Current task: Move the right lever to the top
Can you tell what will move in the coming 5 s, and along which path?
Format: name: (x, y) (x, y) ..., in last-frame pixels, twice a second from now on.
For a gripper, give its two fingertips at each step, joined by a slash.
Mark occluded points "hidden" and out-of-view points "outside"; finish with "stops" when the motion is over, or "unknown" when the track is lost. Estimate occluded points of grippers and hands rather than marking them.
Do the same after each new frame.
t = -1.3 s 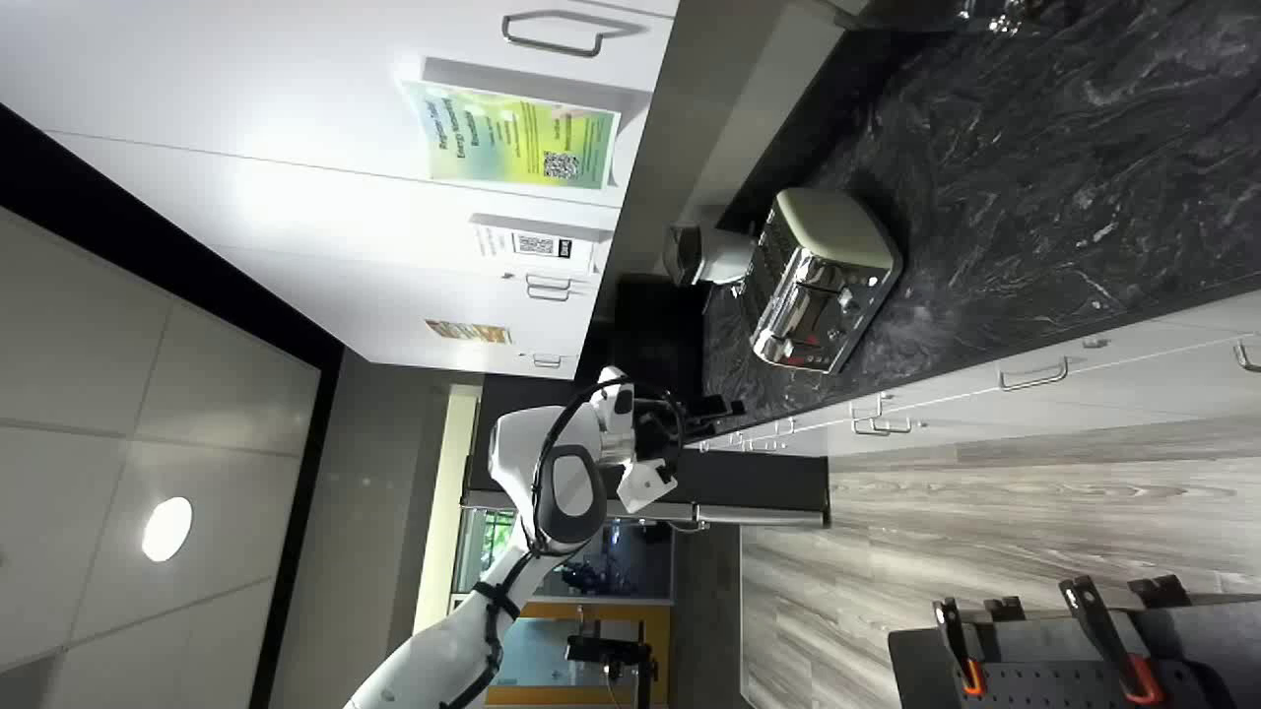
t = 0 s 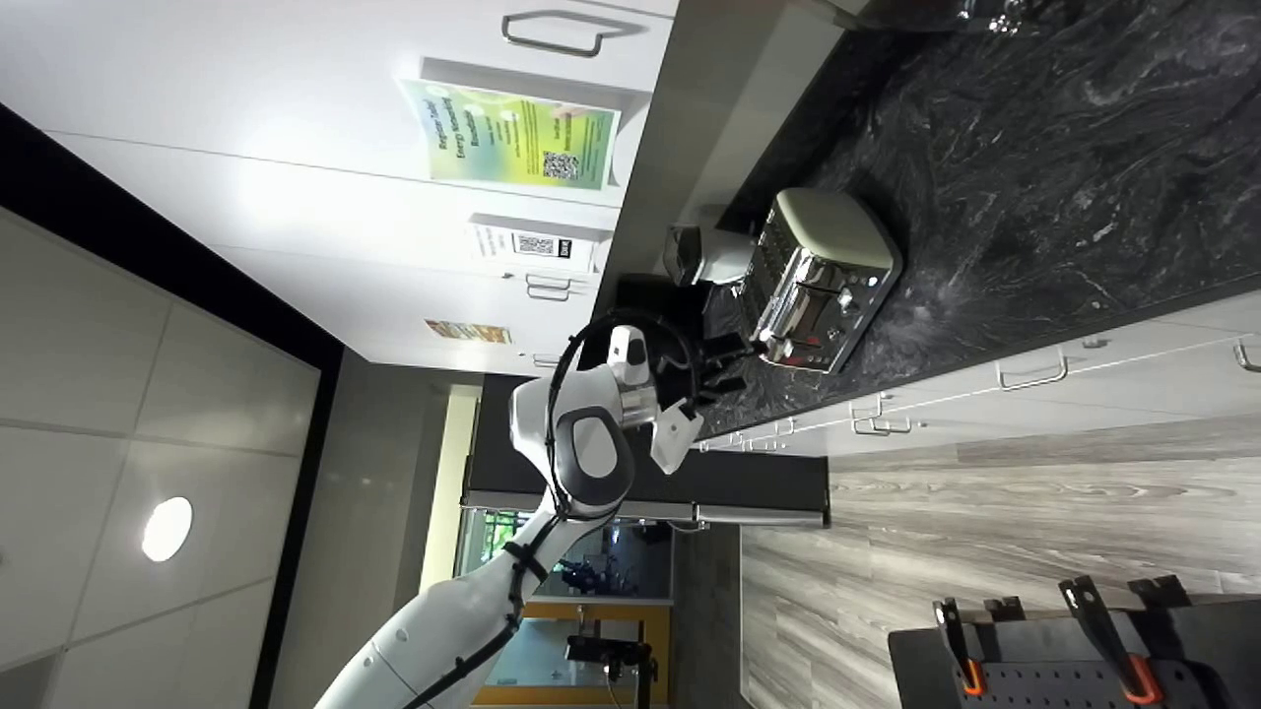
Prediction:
gripper: (762, 348)/(742, 381) (798, 318)/(779, 357) (852, 302)/(827, 340) (861, 299)/(834, 336) (856, 281)/(836, 324) (878, 265)/(864, 315) (887, 260)/(873, 311) (879, 272)/(871, 302) (883, 287)/(882, 288) stops

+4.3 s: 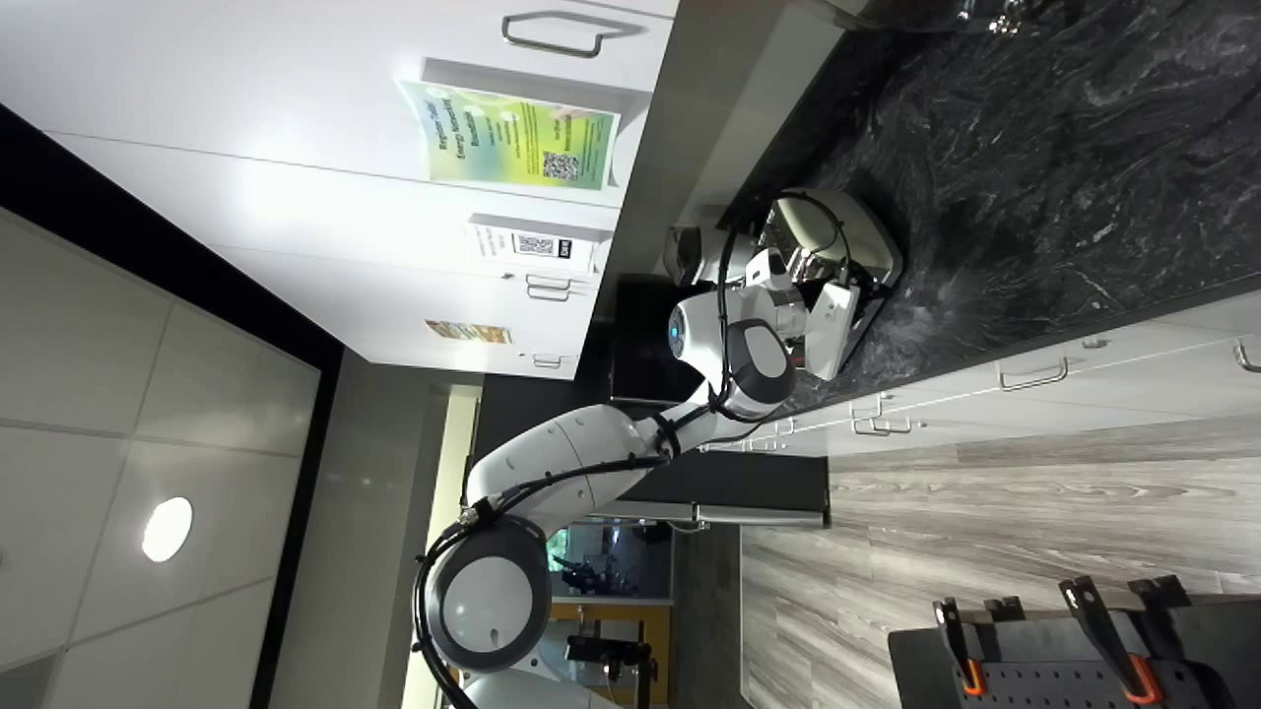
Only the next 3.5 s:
gripper: (886, 290)/(886, 290) (887, 294)/(886, 294) (875, 295)/(875, 295) (884, 287)/(883, 288) (883, 284)/(882, 285) (881, 284)/(881, 285) (909, 278)/(909, 278) (908, 319)/(908, 319)

